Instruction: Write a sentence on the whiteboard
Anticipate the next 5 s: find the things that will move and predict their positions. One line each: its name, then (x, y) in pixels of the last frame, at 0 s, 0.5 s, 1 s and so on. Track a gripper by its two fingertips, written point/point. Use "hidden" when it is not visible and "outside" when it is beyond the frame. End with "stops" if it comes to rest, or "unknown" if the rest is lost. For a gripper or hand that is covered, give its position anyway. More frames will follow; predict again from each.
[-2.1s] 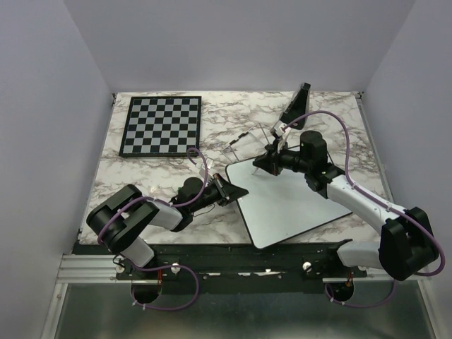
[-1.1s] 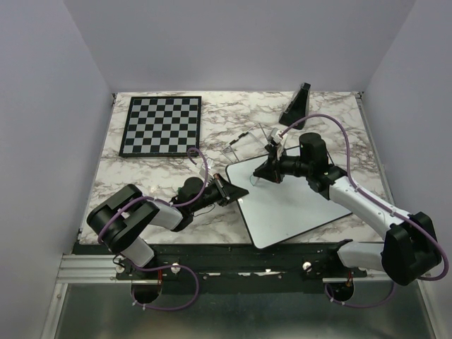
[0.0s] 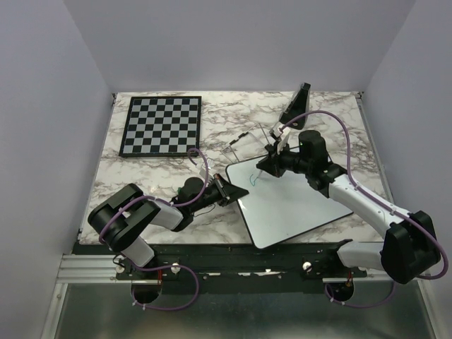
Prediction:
green-ink marker: (263, 167) (264, 173) (265, 172) (267, 167) (267, 169) (267, 170) (270, 165) (270, 164) (272, 164) (271, 168) (275, 159)
robot's right gripper: (258, 164)/(258, 163) (257, 175)/(257, 174) (259, 170)/(260, 169) (261, 162)/(262, 161) (261, 170)/(261, 169) (260, 167)/(261, 166) (265, 162)/(266, 161) (265, 160)/(266, 159) (266, 163)/(267, 162) (264, 166)/(265, 165) (271, 155)/(272, 154)

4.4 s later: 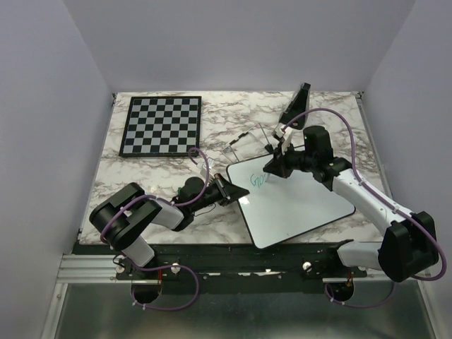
green-ink marker: (270, 170) (274, 161) (278, 152) (277, 154) (278, 161) (277, 161) (276, 162) (276, 166) (278, 165) (279, 164) (283, 164)
robot's right gripper: (264, 168)/(265, 167) (268, 158)/(269, 157) (272, 149)/(273, 149) (271, 150)/(272, 150) (273, 161)/(274, 160) (272, 158)/(273, 158) (270, 160)/(270, 160) (272, 165)/(272, 164) (273, 162)/(274, 161) (273, 161)/(274, 160) (277, 164)/(278, 163)

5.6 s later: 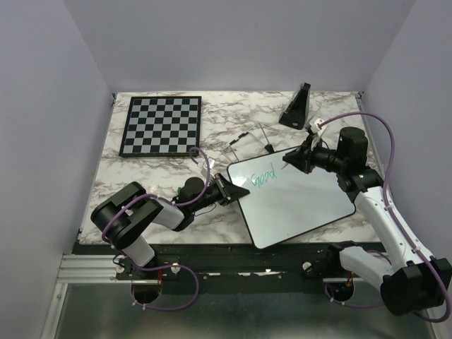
green-ink marker: (290, 159) (291, 160) (293, 161) (292, 161) (291, 158) (290, 157) (291, 160) (292, 163) (295, 155) stops
robot's right gripper: (285, 156)/(286, 155) (287, 159)/(288, 158) (288, 159)/(288, 158) (286, 160)/(287, 159) (285, 155)/(286, 154) (285, 155)/(285, 154) (285, 157)/(286, 156) (286, 163)/(287, 162) (289, 150)/(290, 149) (288, 148)/(289, 147) (290, 152)/(291, 151)

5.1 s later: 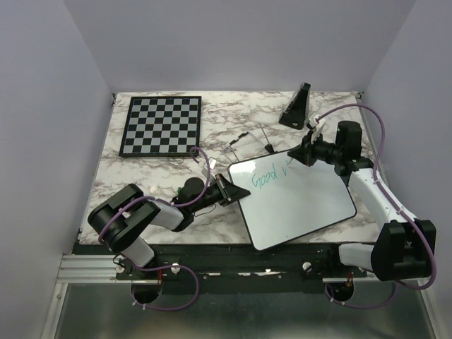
robot's right gripper: (289, 152)/(290, 151) (289, 154)/(289, 153) (290, 154)/(291, 153) (289, 164)/(290, 163) (296, 152)/(297, 151) (295, 144)/(296, 144) (296, 146)/(297, 145) (295, 158)/(296, 157) (295, 153)/(296, 152) (293, 155)/(294, 154) (294, 160)/(295, 159)

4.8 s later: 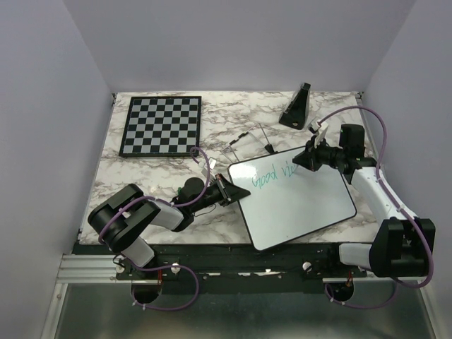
green-ink marker: (300, 161) (301, 160) (304, 158) (307, 158) (310, 157) stops
robot's right gripper: (294, 159)/(295, 158) (295, 158)/(296, 157) (298, 156)/(299, 155) (302, 157)/(303, 157) stops

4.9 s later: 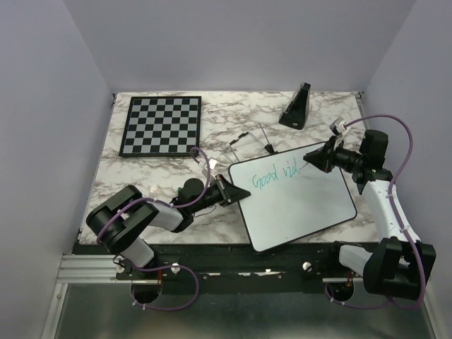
robot's right gripper: (305, 156)/(306, 155) (305, 157)/(306, 156) (304, 153)/(305, 153) (305, 153)/(306, 152) (307, 150)/(308, 149) (304, 154)/(305, 153) (307, 155)/(308, 155) (311, 149)/(312, 148) (310, 148)/(311, 147) (310, 150)/(311, 150) (311, 155)/(312, 154)

